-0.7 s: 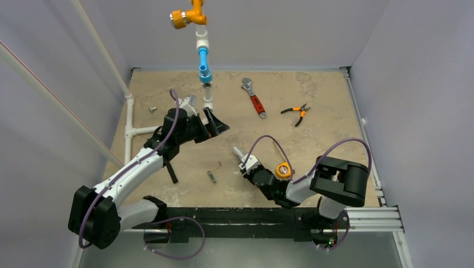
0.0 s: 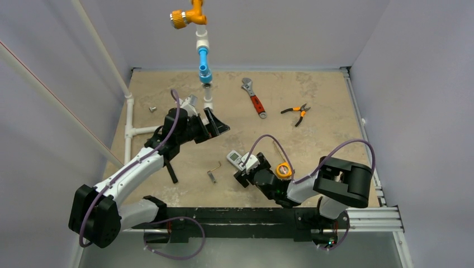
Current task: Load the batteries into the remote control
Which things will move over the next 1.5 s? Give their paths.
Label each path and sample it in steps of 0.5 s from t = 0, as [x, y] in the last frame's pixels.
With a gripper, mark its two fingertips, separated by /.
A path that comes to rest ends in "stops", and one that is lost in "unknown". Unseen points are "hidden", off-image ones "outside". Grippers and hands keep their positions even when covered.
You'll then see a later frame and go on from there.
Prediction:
robot's left gripper: [214, 133]/[229, 127] [211, 133]/[227, 127] [203, 133]/[220, 127] [193, 132]/[211, 125]
robot's right gripper: [238, 171]/[252, 158] [232, 172]/[247, 156] [263, 131]/[279, 128] [283, 127]/[299, 132]

